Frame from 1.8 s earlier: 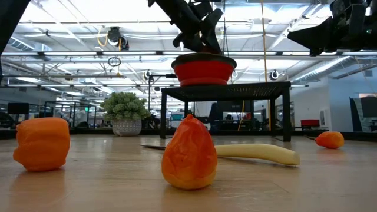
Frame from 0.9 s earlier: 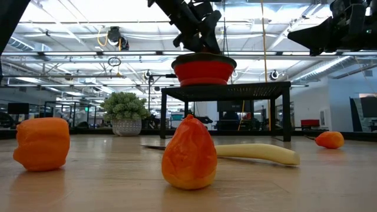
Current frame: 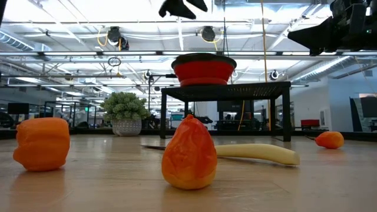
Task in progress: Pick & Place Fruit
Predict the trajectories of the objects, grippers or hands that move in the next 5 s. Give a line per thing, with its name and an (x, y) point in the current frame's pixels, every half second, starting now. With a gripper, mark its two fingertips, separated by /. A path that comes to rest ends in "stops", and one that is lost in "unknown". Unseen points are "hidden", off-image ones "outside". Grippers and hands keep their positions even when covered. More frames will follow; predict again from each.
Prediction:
robot's left gripper: (196, 18)/(206, 11) (194, 5)/outside (197, 1)/outside outside outside outside outside outside outside (52, 11)/(108, 1) (24, 66)/(88, 61)

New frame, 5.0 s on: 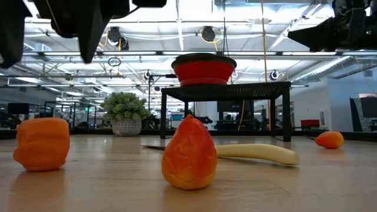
orange bell pepper: (42, 144) (42, 144) (42, 144) (43, 144) (47, 143) (49, 144) (51, 144) (79, 104) (170, 15) hidden hidden
robot's left gripper: (24, 66)/(88, 61) (33, 92)/(87, 88) (33, 108)/(87, 105) (20, 117)/(76, 117) (18, 144)/(74, 143) (16, 157)/(72, 156) (33, 156)/(72, 155) (72, 124)/(98, 121) (179, 12)/(189, 1) outside outside

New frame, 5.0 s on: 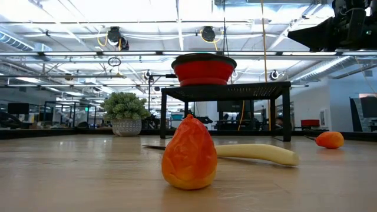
orange bell pepper: hidden hidden hidden hidden (218, 4) (206, 32) (201, 44) (190, 38) (189, 47) (188, 51) hidden
robot's left gripper: outside outside outside outside (219, 6)/outside (207, 32)/(212, 26) (202, 45)/(207, 41) (191, 40)/(197, 37) (192, 51)/(198, 49) (190, 53)/(195, 51) (186, 53)/(195, 51)

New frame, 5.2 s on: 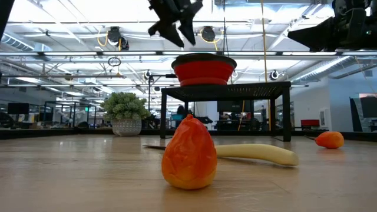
robot's left gripper: (185, 48)/(194, 45) (188, 16)/(199, 4) (186, 2)/outside outside outside outside outside (12, 58)/outside (24, 61)/outside outside outside

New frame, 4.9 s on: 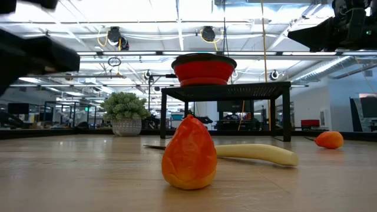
robot's left gripper: outside outside outside (151, 82)/(147, 76) outside outside outside outside outside outside outside
robot's right gripper: (288, 35)/(288, 35) (288, 35)/(288, 35) (288, 35)/(288, 35) (288, 32)/(288, 32) (291, 17)/(291, 17) (304, 5)/(304, 5) outside/(294, 6) outside outside outside outside

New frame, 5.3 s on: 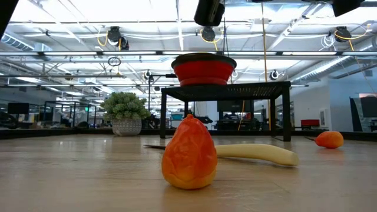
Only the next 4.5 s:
red-yellow pear: hidden hidden hidden hidden hidden (286, 21) (266, 37) (252, 32) hidden hidden
robot's left gripper: outside outside outside outside outside (250, 39)/(269, 10) (206, 55)/(221, 40) (176, 30)/(189, 18) (160, 25)/(171, 10) (159, 30)/(169, 15)
robot's right gripper: outside outside outside outside outside (298, 4)/(277, 9) (261, 34)/(250, 38) (249, 25)/(242, 29) outside outside

